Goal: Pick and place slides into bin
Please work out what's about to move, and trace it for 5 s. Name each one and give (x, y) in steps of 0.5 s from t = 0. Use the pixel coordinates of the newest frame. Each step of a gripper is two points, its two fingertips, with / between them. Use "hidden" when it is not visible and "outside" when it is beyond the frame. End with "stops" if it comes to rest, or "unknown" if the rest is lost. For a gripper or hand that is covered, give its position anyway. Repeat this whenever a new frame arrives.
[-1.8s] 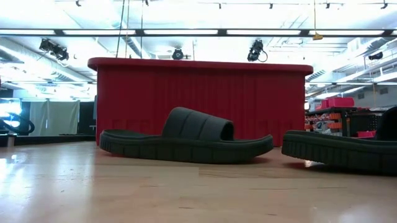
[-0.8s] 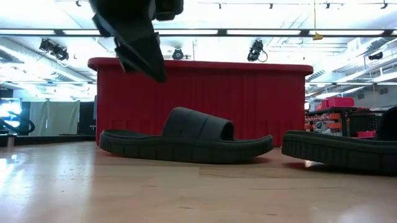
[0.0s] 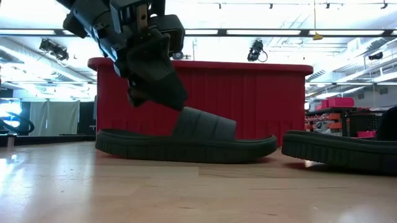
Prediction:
black slide sandal: (187, 140) (189, 140) (190, 141) (193, 140) (197, 140) (202, 140) (206, 141) (211, 136) (197, 31) (202, 21) (210, 49)
robot's left gripper: (186, 111)/(188, 103) (193, 125)/(197, 118) (201, 119)/(206, 110) (206, 116)/(213, 106) (207, 116)/(214, 106) (203, 117)/(213, 105) (222, 129)/(233, 116) (231, 123)/(231, 122) outside outside (226, 48)/(226, 48)

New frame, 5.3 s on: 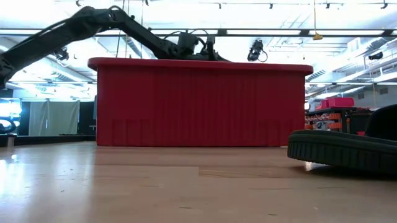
robot's left gripper: (234, 67)/(234, 66) (227, 94)/(227, 94) (229, 106)/(229, 106) (227, 109)/(229, 105) (227, 107)/(227, 107) (215, 94)/(215, 94) (203, 74)/(203, 74) (192, 77)/(192, 77) (165, 89)/(165, 88) (150, 90)/(150, 90) (153, 90)/(153, 90)

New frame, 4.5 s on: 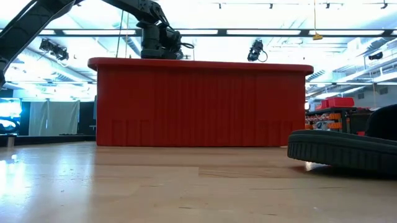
robot's left gripper: (150, 90)/(150, 90) (153, 90)/(153, 90) (148, 107)/(148, 107) (144, 113)/(144, 113) (146, 115)/(146, 115) (142, 115)/(140, 115) (137, 114)/(134, 113) (137, 113)/(134, 112) (139, 105)/(136, 106) (155, 78)/(154, 79) (170, 49)/(171, 50)

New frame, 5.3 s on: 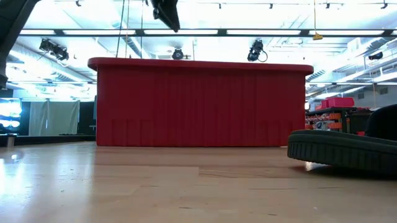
robot's left gripper: (177, 35)/(179, 32) (182, 12)/(182, 6) outside (214, 63)/(214, 56) (263, 56)/(267, 41) (250, 65)/(243, 60) (285, 87)/(280, 89) (293, 87)/(287, 92) (312, 98)/(307, 102) (208, 161)/(199, 166) (219, 133)/(215, 134)

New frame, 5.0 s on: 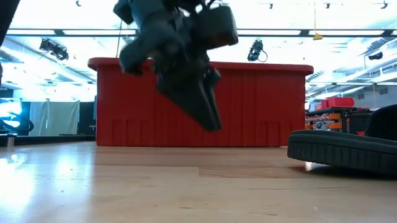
black slide sandal: (366, 145) (366, 145) (324, 144) (320, 145) (316, 146) (313, 147) (315, 147) (318, 146) (315, 139) (295, 88) (272, 35)
robot's left gripper: (219, 133)/(215, 134) (222, 107)/(217, 105) (220, 108)/(216, 107) (223, 104)/(219, 101) (232, 83)/(225, 77) (227, 153)/(223, 154) (221, 157)/(218, 157) (220, 158)/(217, 159) (219, 160)/(216, 160) (206, 133)/(202, 133) (224, 20)/(222, 16)
robot's right gripper: outside outside outside (373, 115)/(388, 125) (384, 118)/outside (396, 107)/outside outside outside (384, 92)/(395, 110) (333, 56)/(334, 59) (295, 4)/(296, 5)

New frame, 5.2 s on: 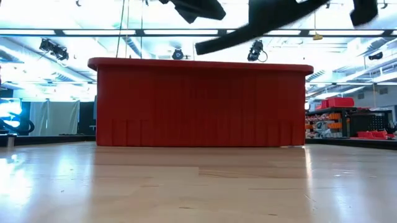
black slide sandal: (264, 21) (235, 9) (213, 2) (204, 2) (195, 1) (194, 1) (193, 1) (192, 1) (195, 5) (203, 23) (176, 37)
robot's left gripper: (225, 22)/(223, 19) (231, 19)/(230, 16) outside outside outside outside outside outside outside (201, 13)/(201, 12) (166, 39)/(166, 39)

